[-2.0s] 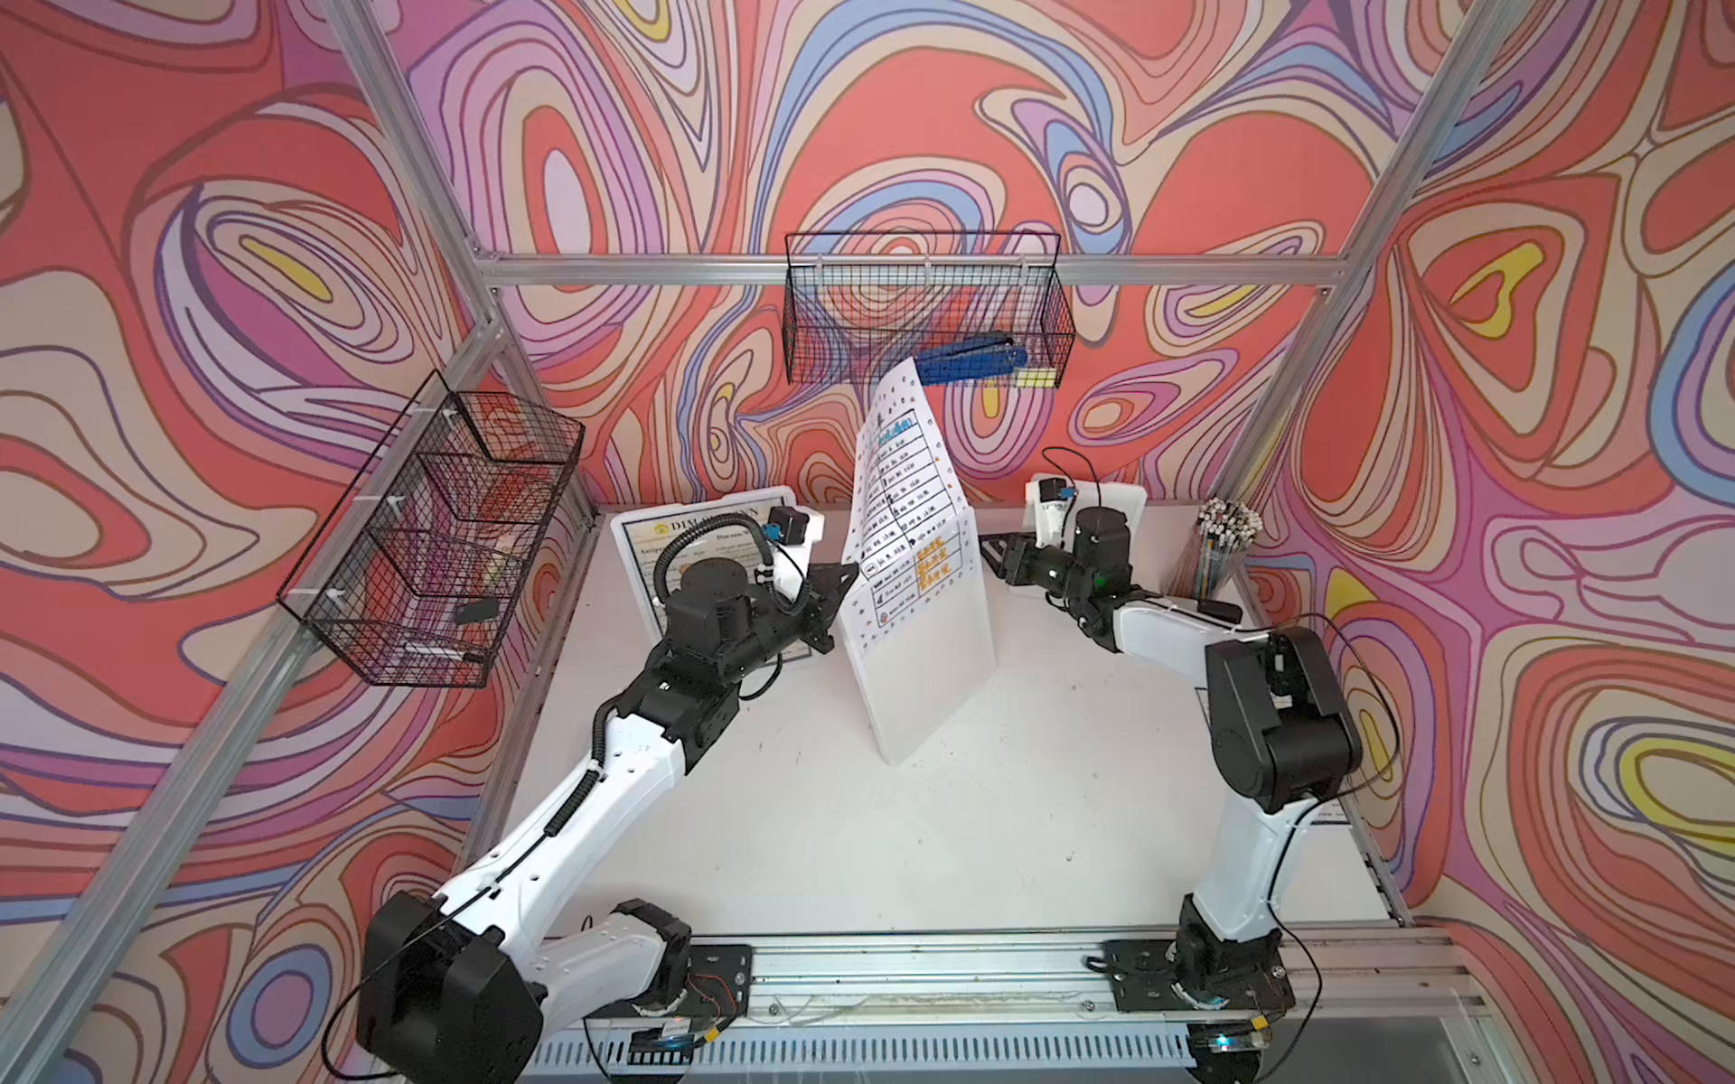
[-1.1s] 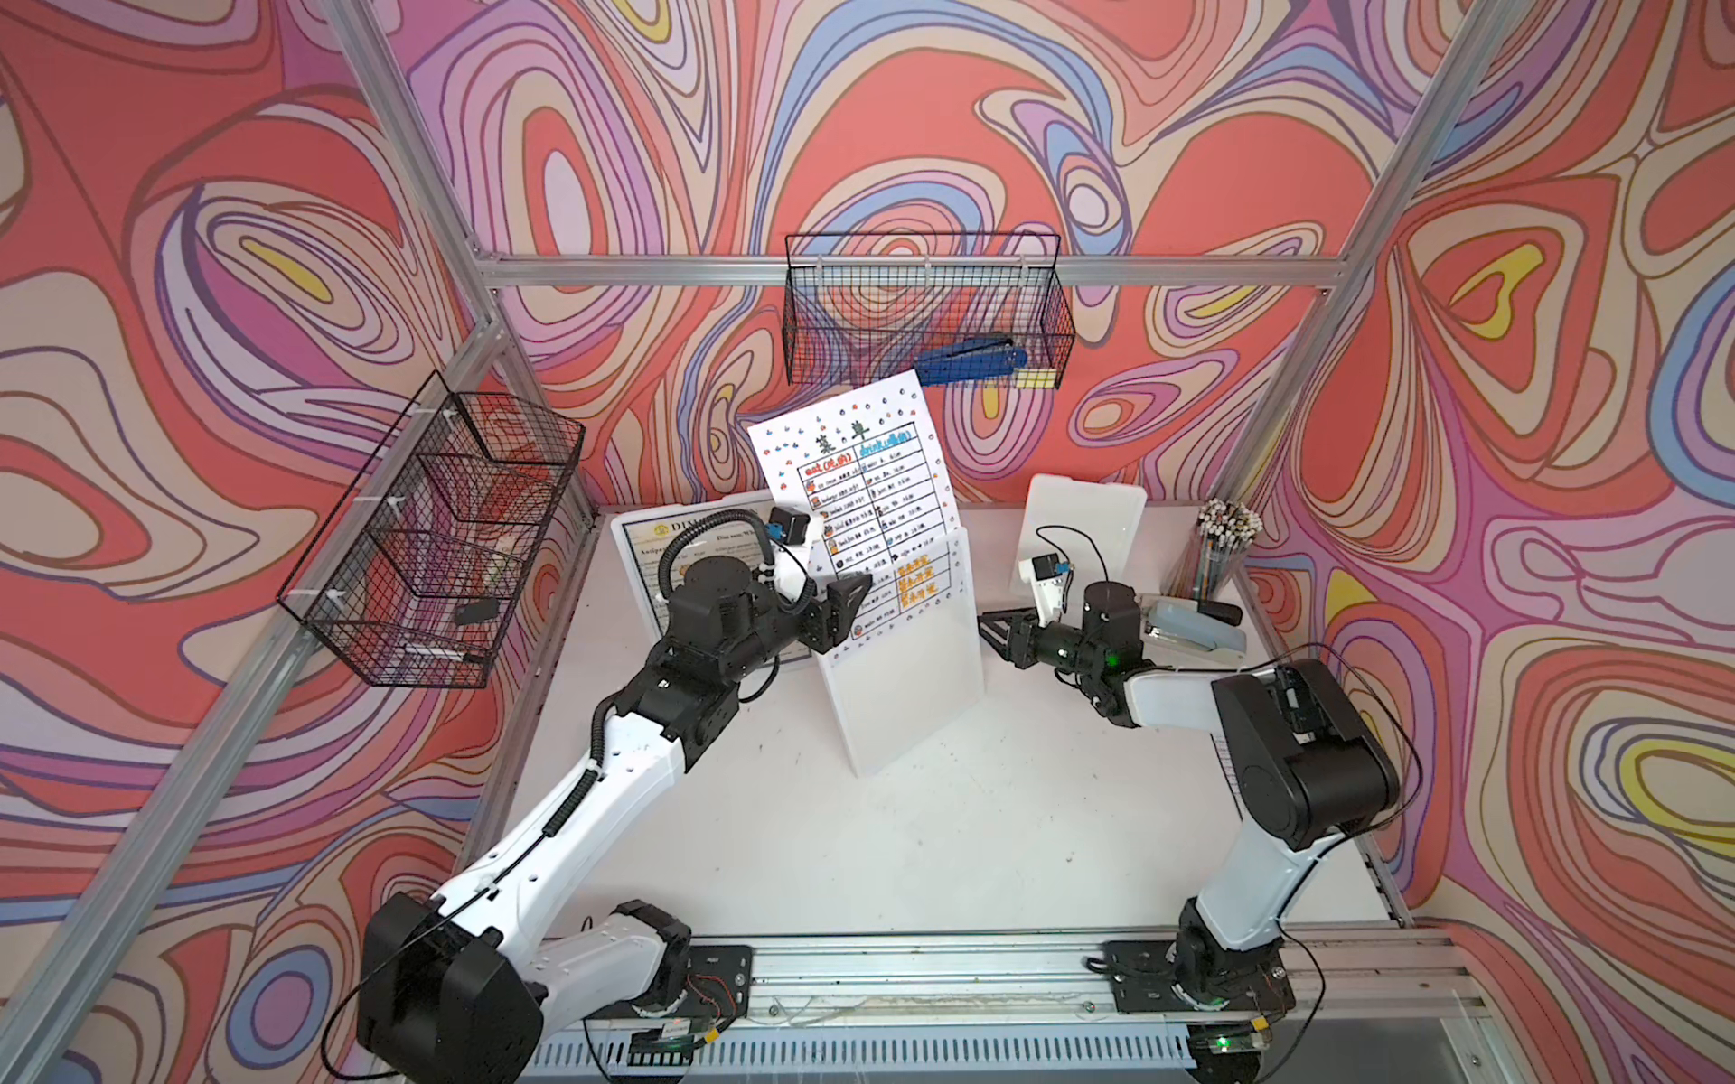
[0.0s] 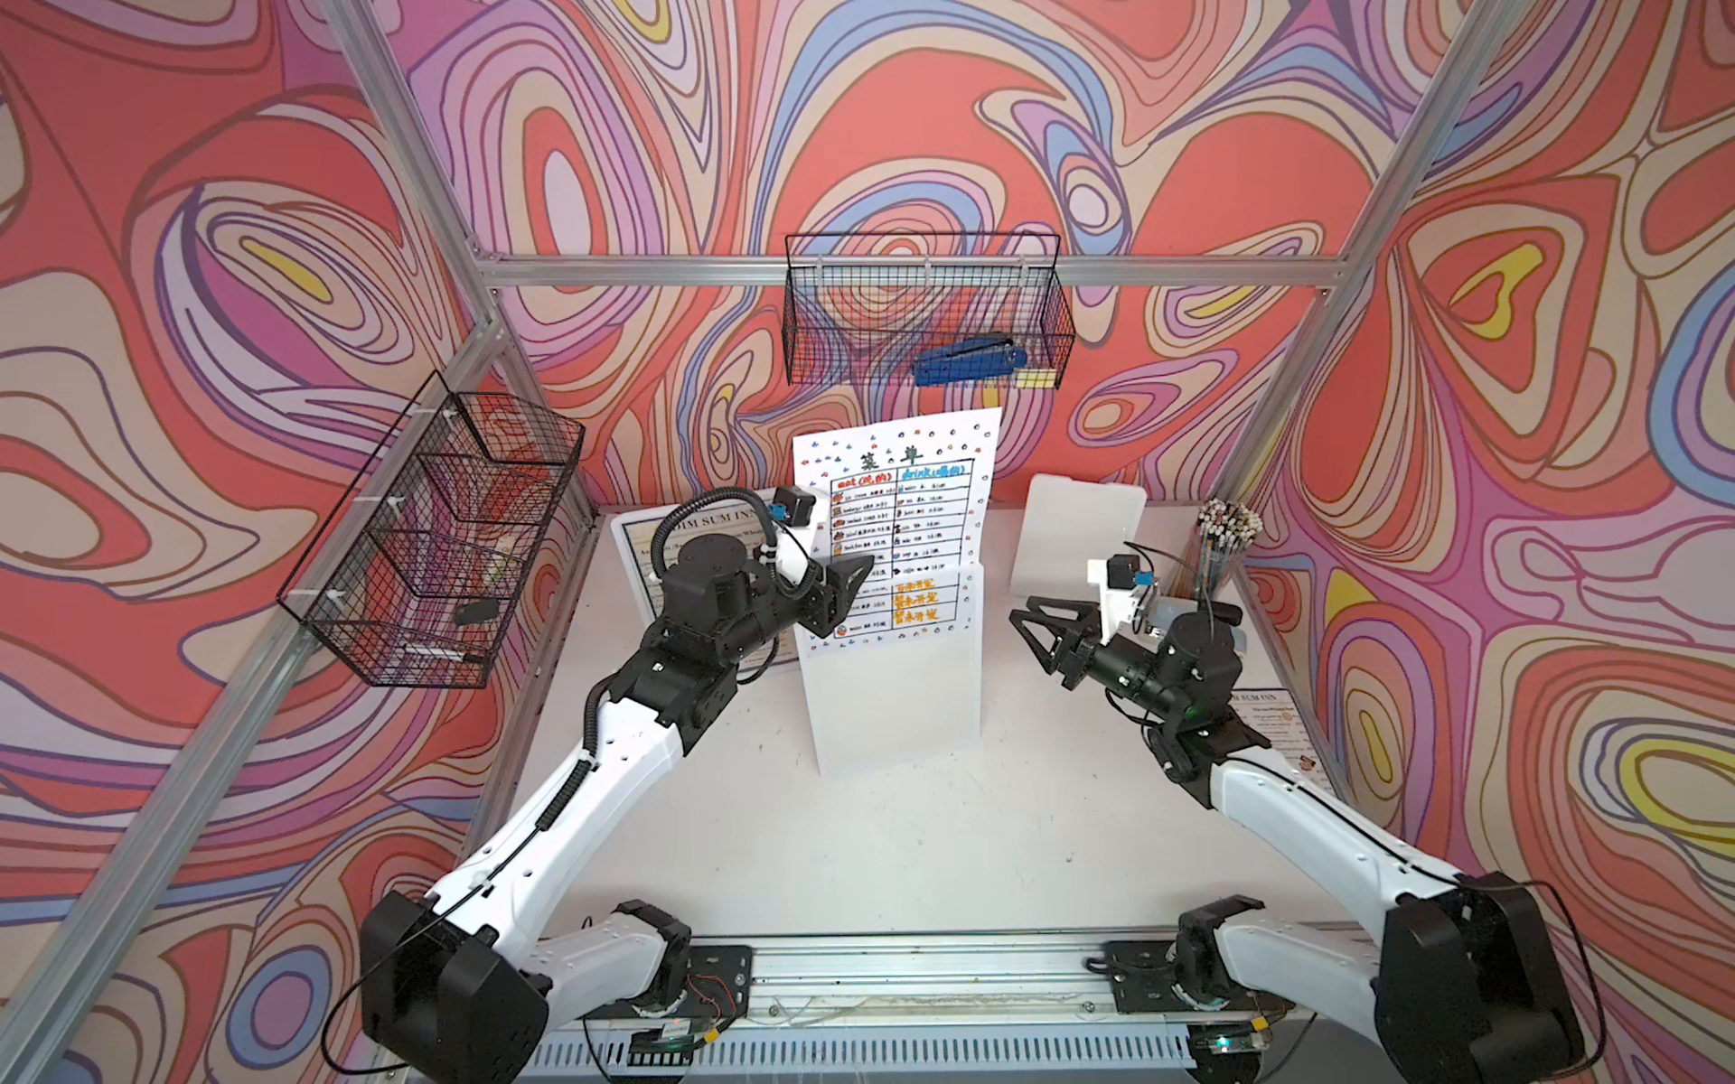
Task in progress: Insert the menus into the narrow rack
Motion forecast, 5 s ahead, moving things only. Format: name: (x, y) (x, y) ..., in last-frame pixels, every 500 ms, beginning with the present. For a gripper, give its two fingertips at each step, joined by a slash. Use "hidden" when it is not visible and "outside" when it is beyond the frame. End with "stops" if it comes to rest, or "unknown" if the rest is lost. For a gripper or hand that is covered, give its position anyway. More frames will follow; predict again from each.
white dotted menu sheet: (897, 534) (897, 542) (897, 547) (894, 545) (892, 543) (889, 542) (889, 542) (892, 542) (892, 548) (890, 556) (883, 568)
robot's left gripper: (841, 541)/(873, 560) (841, 531)/(861, 543) (836, 539)/(842, 542) (832, 547)/(834, 547) (829, 562)/(831, 563) (814, 527)/(832, 535) (800, 549)/(830, 561) (807, 561)/(810, 563) (804, 563)/(805, 564) (809, 569)/(811, 570) (802, 595)/(804, 595)
robot's right gripper: (1011, 614)/(1026, 603) (1000, 552)/(1026, 528) (971, 516)/(984, 498) (960, 518)/(961, 518) (963, 536)/(964, 535) (969, 522)/(969, 522) (966, 529)/(966, 529) (970, 533)/(970, 533) (967, 547)/(968, 547) (970, 551)/(970, 550) (956, 561)/(956, 560)

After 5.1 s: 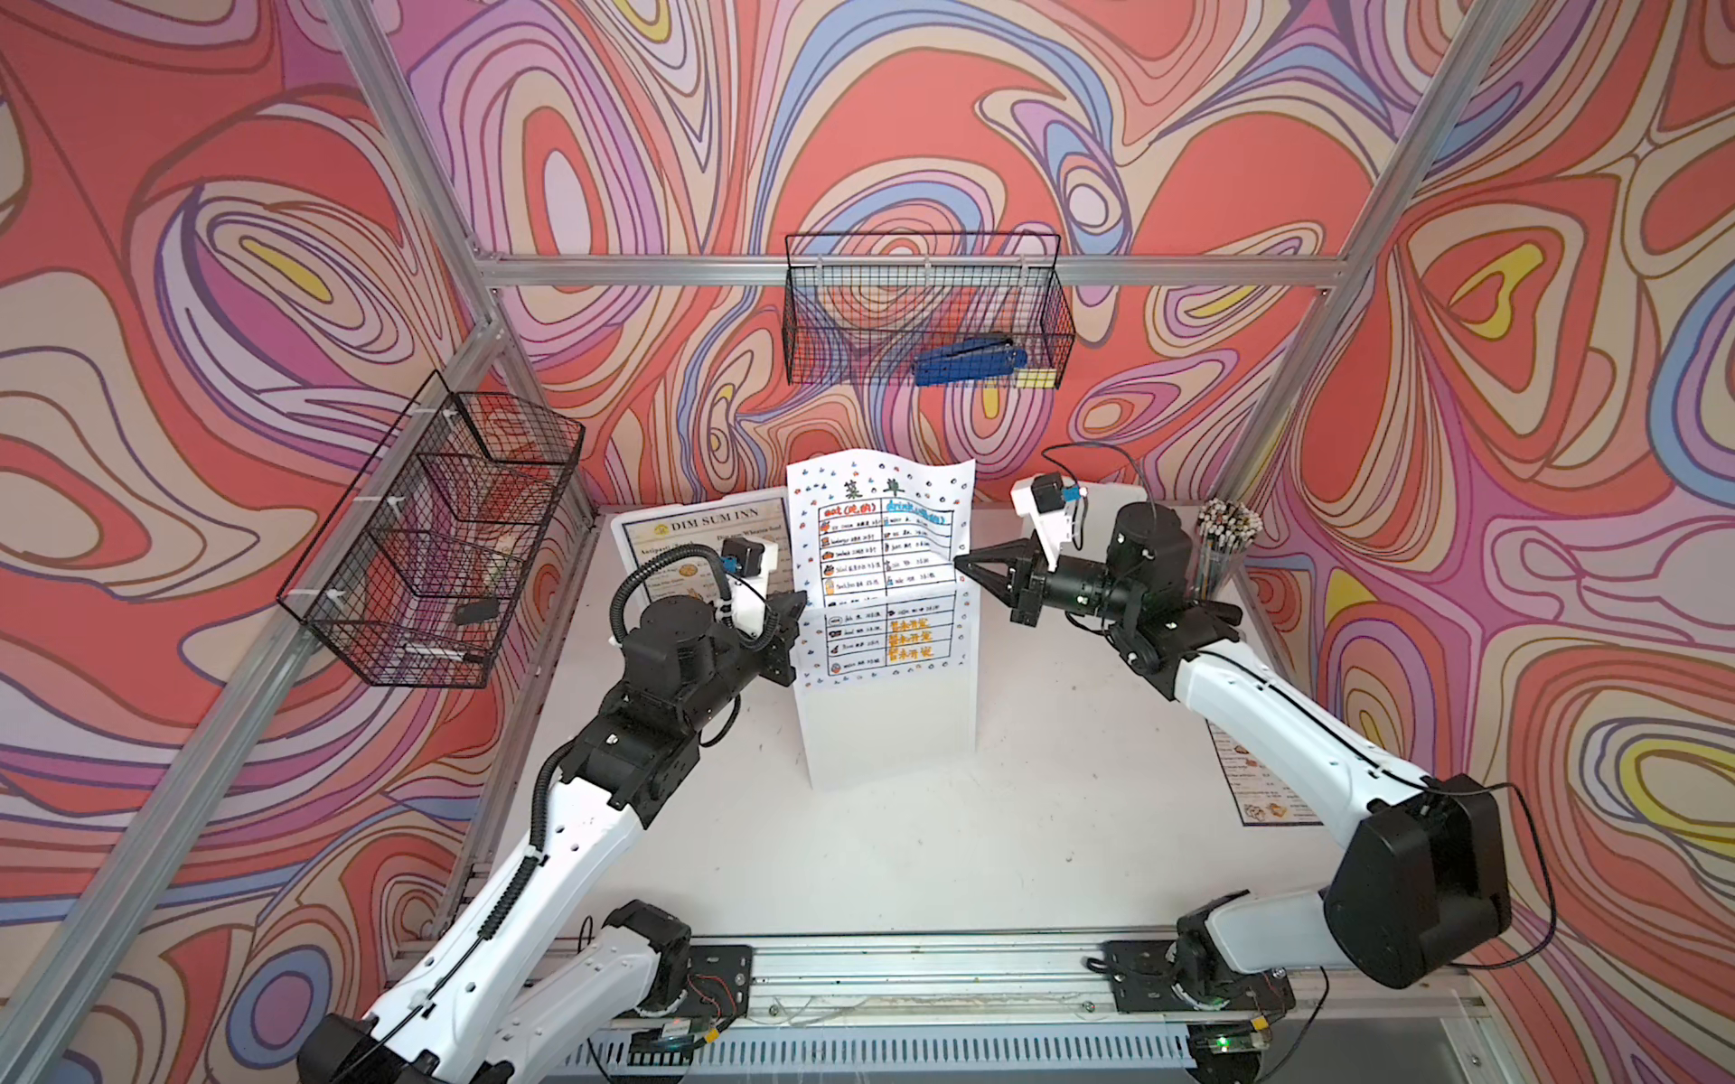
white dotted menu sheet: (881, 572) (867, 572) (875, 574) (886, 583) (886, 583) (886, 583) (886, 585) (882, 584) (880, 598) (883, 622) (886, 644)
robot's left gripper: (803, 594)/(805, 595) (795, 606)/(797, 606) (798, 604)/(800, 605) (779, 595)/(820, 610) (792, 550)/(831, 571) (802, 533)/(830, 551) (804, 532)/(825, 546) (811, 518)/(813, 519) (806, 544)/(808, 545) (809, 558)/(811, 559) (809, 586)/(810, 587)
robot's right gripper: (957, 560)/(957, 560) (951, 557)/(959, 542) (946, 510)/(959, 492) (951, 497)/(960, 477) (1000, 494)/(1013, 476) (990, 501)/(1000, 475) (971, 512)/(978, 493) (961, 515)/(962, 512) (950, 529)/(950, 529) (960, 571)/(960, 571) (958, 581)/(958, 581)

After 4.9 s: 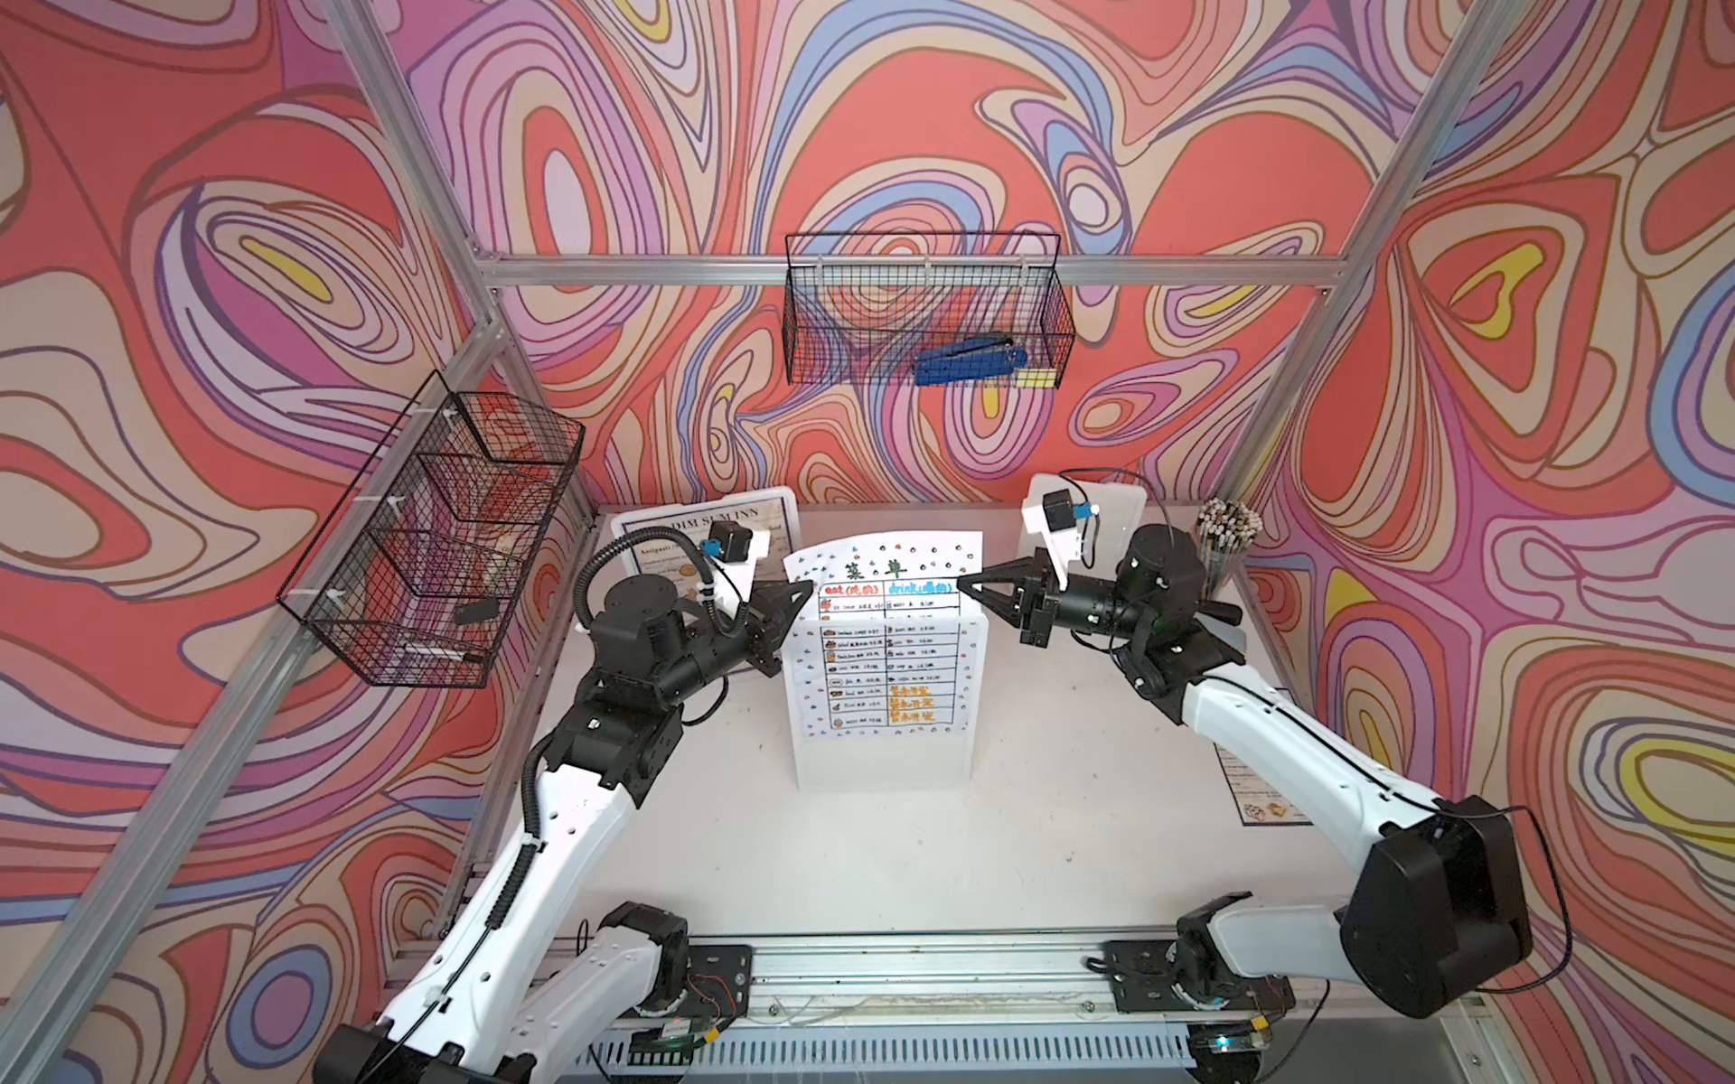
robot's right gripper: (960, 580)/(960, 580) (959, 598)/(960, 598) (977, 531)/(993, 515) (889, 487)/(910, 473) (855, 537)/(879, 522) (871, 549)/(898, 532) (990, 546)/(1030, 510) (960, 565)/(977, 540) (955, 557)/(964, 542) (946, 559)/(950, 551) (952, 572)/(952, 572)

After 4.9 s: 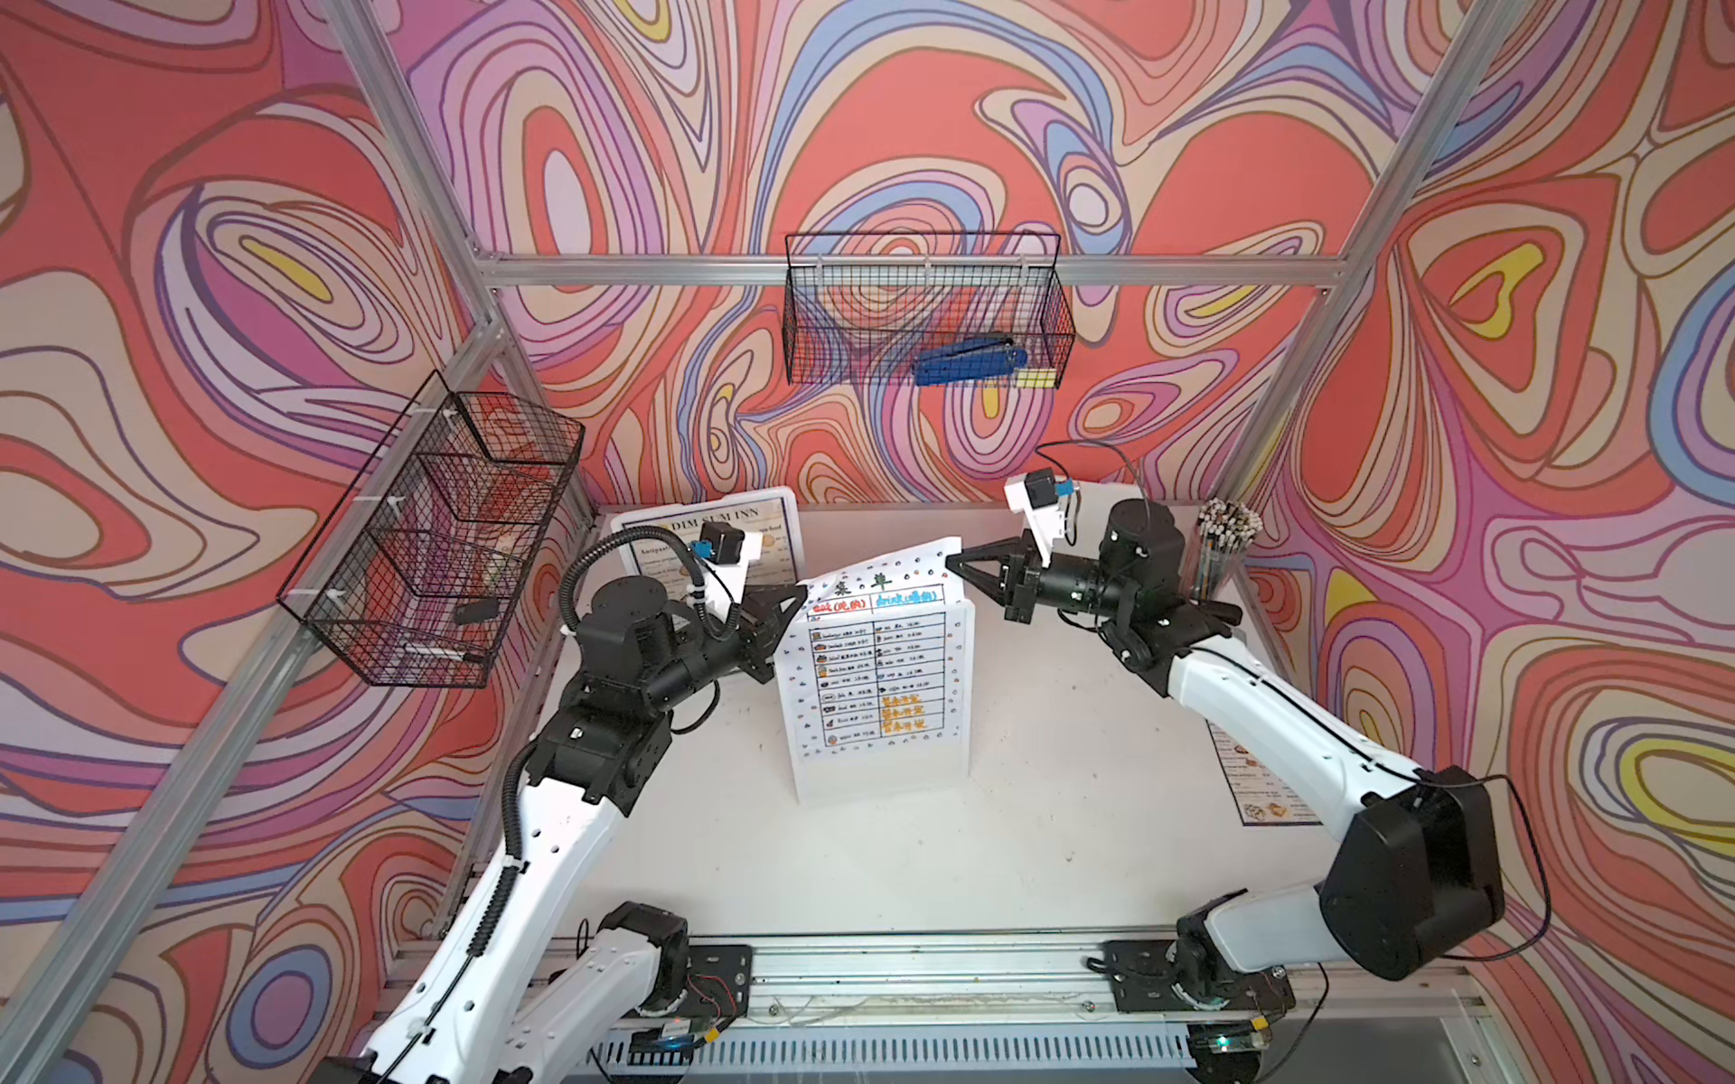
robot's left gripper: (804, 589)/(805, 590) (806, 577)/(808, 578) (795, 593)/(796, 594) (793, 588)/(795, 589) (792, 588)/(793, 589) (768, 580)/(816, 603) (743, 624)/(805, 645) (789, 648)/(821, 661) (808, 636)/(835, 650) stops

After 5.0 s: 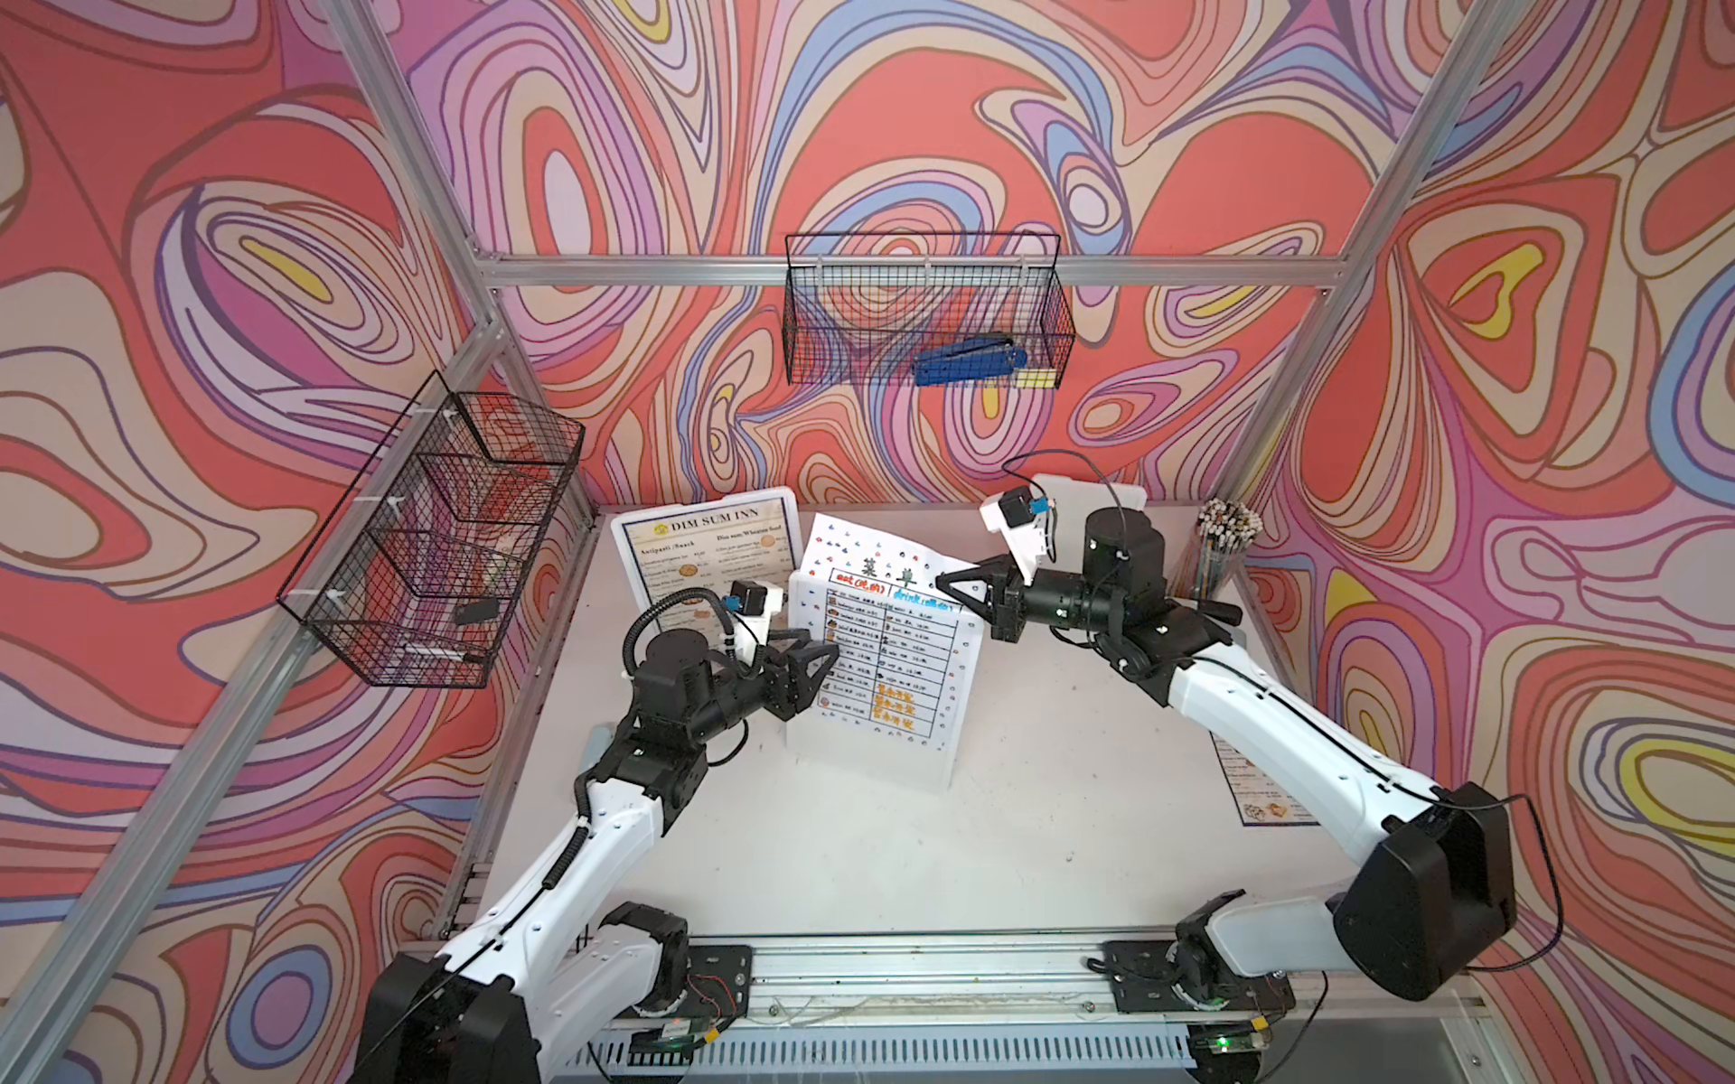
robot's right gripper: (936, 582)/(936, 581) (935, 582)/(937, 578) (926, 591)/(926, 591) (926, 597)/(926, 596) (951, 563)/(965, 554) (873, 497)/(893, 489) (868, 556)/(889, 547) (868, 526)/(916, 496) (876, 585)/(914, 539) (893, 570)/(916, 546) (895, 569)/(896, 567)

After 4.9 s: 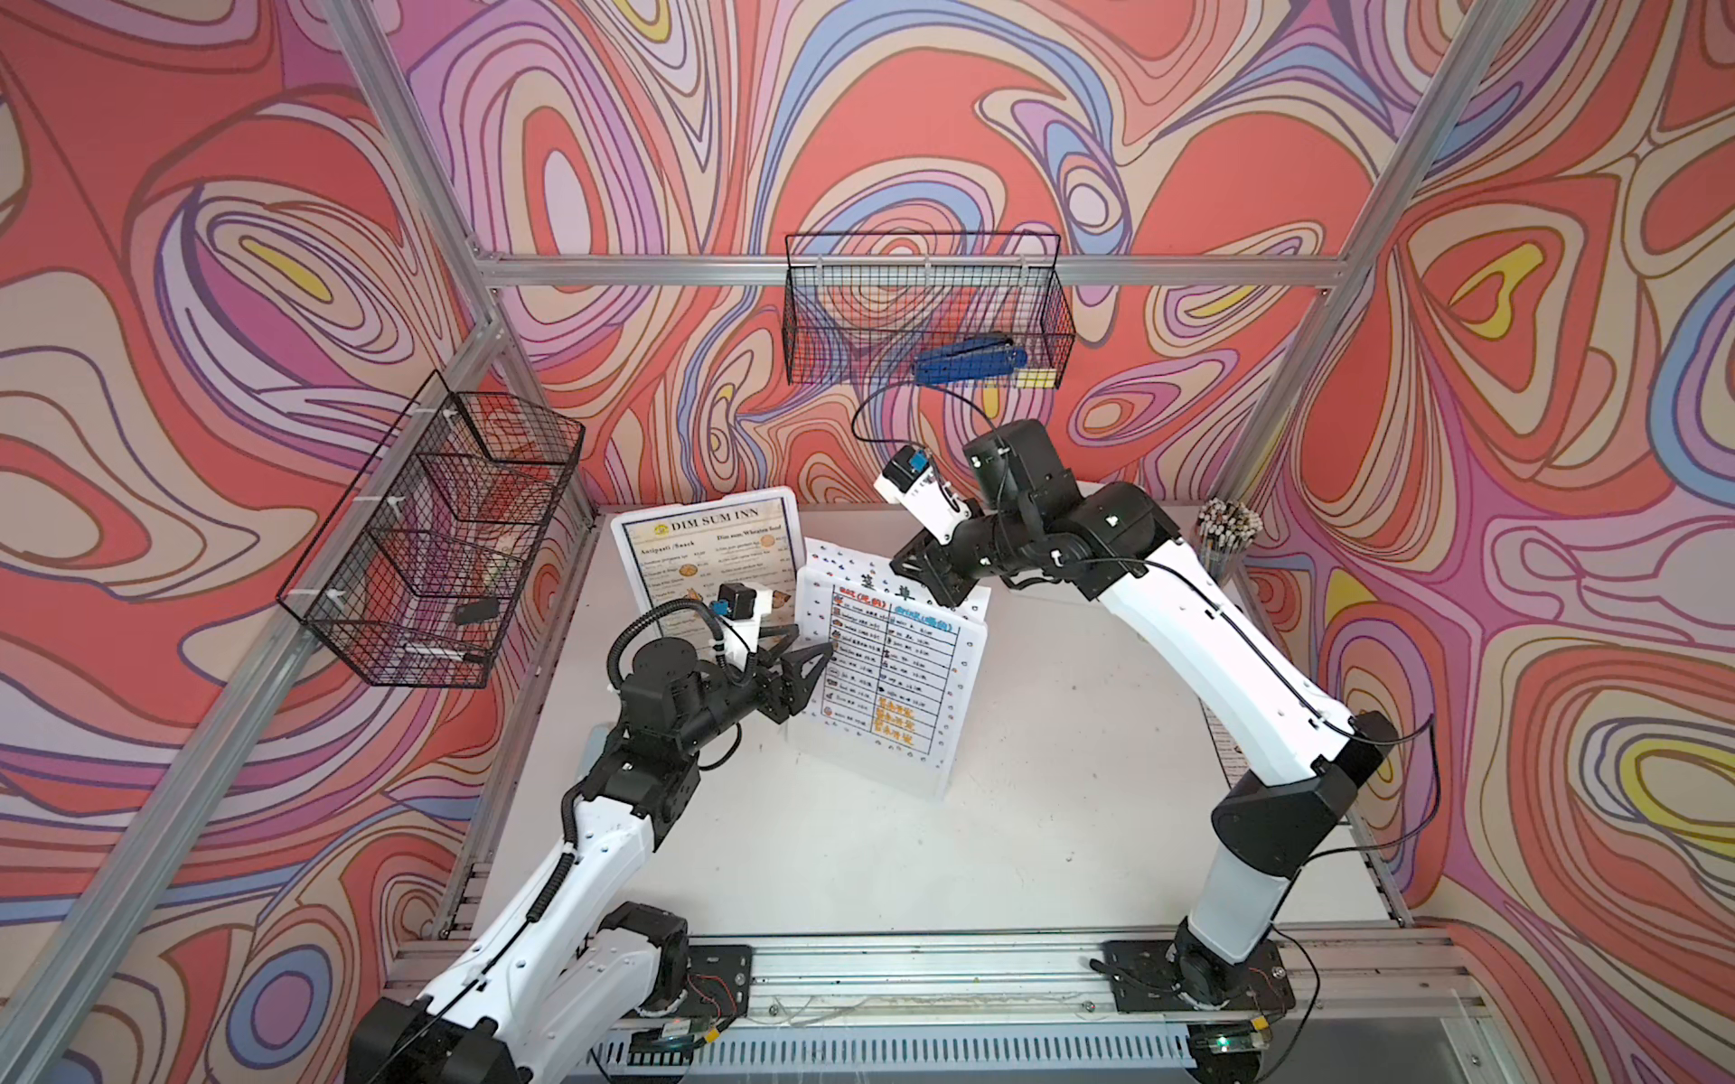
white dotted menu sheet: (884, 659) (887, 666) (889, 672) (889, 672) (889, 673) (886, 677) (887, 677) (888, 677) (889, 677) (865, 675) (840, 672)
translucent narrow rack: (881, 683) (884, 683) (886, 683) (886, 683) (886, 683) (886, 683) (887, 683) (888, 683) (889, 683) (865, 680) (840, 677)
robot's left gripper: (798, 629)/(831, 647) (798, 629)/(831, 647) (799, 632)/(831, 650) (798, 632)/(831, 650) (798, 634)/(831, 653) (798, 634)/(831, 653) (798, 633)/(831, 653) (789, 616)/(826, 636) (792, 585)/(831, 598) (789, 579)/(830, 592) (841, 576)/(881, 601)
robot's right gripper: (894, 567)/(898, 563) (899, 588)/(900, 588) (896, 593)/(896, 592) (906, 550)/(923, 540) (890, 584)/(909, 575) (887, 584)/(910, 573) (886, 586)/(909, 576) (1001, 575)/(1043, 563) (985, 685)/(1024, 671) (954, 671)/(986, 662) (938, 661)/(964, 655)

